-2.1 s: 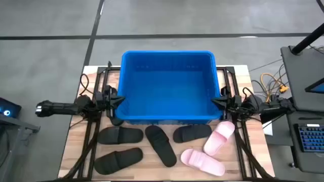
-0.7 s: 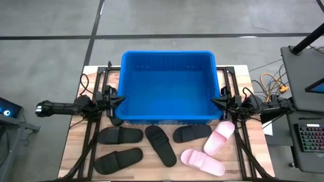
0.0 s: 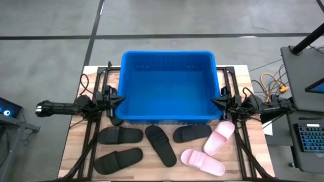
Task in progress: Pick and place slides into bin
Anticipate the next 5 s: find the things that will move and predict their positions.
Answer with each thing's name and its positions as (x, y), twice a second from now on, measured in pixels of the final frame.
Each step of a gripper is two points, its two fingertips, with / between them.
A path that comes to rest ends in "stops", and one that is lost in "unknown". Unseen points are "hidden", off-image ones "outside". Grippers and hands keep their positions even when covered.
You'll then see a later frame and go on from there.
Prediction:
robot's left gripper: (127, 99)/(127, 99) (127, 99)/(127, 99) (127, 99)/(127, 99) (127, 98)/(127, 98) (115, 89)/(115, 89) (115, 83)/(115, 86) (105, 75)/(104, 80) (113, 72)/(111, 76) (119, 72)/(118, 77) (117, 75)/(116, 80) (119, 77)/(119, 82)
robot's right gripper: (210, 99)/(211, 99) (210, 99)/(211, 99) (210, 99)/(210, 99) (213, 98)/(213, 97) (234, 78)/(234, 78) (233, 77)/(232, 75) (235, 81)/(233, 74) (239, 78)/(237, 72) (236, 84)/(233, 79) (217, 95)/(217, 93) (213, 121)/(214, 119)

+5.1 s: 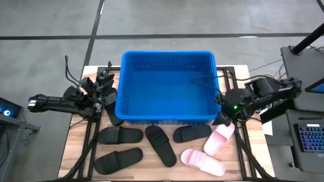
pink slide sandal: (219, 138) (219, 138) (219, 138) (219, 138) (219, 138) (219, 138) (219, 138) (219, 138) (218, 141) (217, 147) (214, 153)
robot's right gripper: (213, 125)/(214, 122) (215, 143)/(219, 139) (223, 144)/(226, 139) (219, 143)/(223, 138) (219, 142)/(222, 138) (221, 141)/(224, 136) (219, 137)/(223, 133) (224, 132)/(227, 128) (225, 133)/(226, 131) (221, 139)/(221, 138) (215, 146)/(216, 146)

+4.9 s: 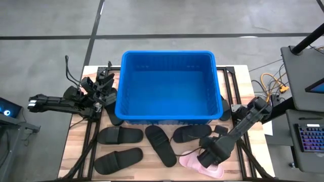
pink slide sandal: (216, 151) (207, 155) (194, 143) (186, 123) (188, 103) (190, 83) (187, 77) (190, 80) (194, 81) stops
robot's left gripper: (119, 76)/(119, 81) (120, 76)/(119, 81) (119, 76)/(119, 81) (119, 76)/(119, 81) (120, 76)/(120, 81) (117, 71)/(118, 75) stops
robot's right gripper: (216, 145)/(216, 144) (208, 143)/(208, 143) (190, 130)/(190, 130) (183, 109)/(183, 109) (184, 87)/(184, 87) (190, 70)/(190, 70) (187, 67)/(187, 67) (191, 70)/(191, 70) (196, 71)/(196, 70) (197, 76)/(197, 76) (197, 74)/(197, 74)

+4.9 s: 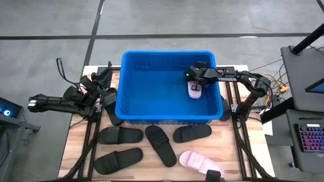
robot's right gripper: (196, 74)/(196, 74) (199, 74)/(199, 73) (198, 75)/(198, 75) (198, 79)/(199, 75) (200, 81)/(202, 74) (196, 82)/(199, 75) (190, 74)/(194, 68) (198, 83)/(201, 77) (200, 91)/(202, 85) (200, 100)/(202, 97) (201, 115)/(203, 112)

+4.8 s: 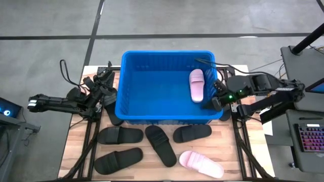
robot's right gripper: (200, 108)/(202, 105) (204, 127)/(207, 123) (210, 141)/(214, 137) (214, 149)/(220, 146) (214, 155)/(221, 152) (212, 156)/(219, 154) (208, 161)/(215, 160) (204, 156)/(210, 155) (200, 157)/(205, 157) (197, 166)/(202, 165) (193, 164)/(199, 163)

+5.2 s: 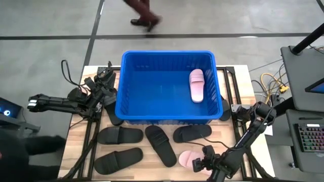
pink slide sandal: (200, 164) (200, 164) (200, 163) (199, 163) (195, 157) (188, 141) (184, 122) (182, 100) (184, 92) (186, 84) (188, 77)
robot's left gripper: (117, 72)/(120, 75) (117, 72)/(120, 75) (117, 72)/(120, 75) (117, 72)/(120, 75) (117, 72)/(120, 75) (117, 72)/(120, 75) (118, 72)/(120, 75) (122, 78)/(122, 83) (122, 76)/(123, 83) (138, 74)/(140, 82) (150, 68)/(156, 82)
robot's right gripper: (193, 162)/(199, 161) (193, 162)/(198, 161) (195, 162)/(195, 162) (194, 165)/(194, 165) (187, 159)/(187, 159) (182, 142)/(182, 142) (177, 123)/(177, 123) (179, 100)/(179, 100) (179, 88)/(179, 88) (181, 77)/(181, 77) (187, 76)/(187, 76)

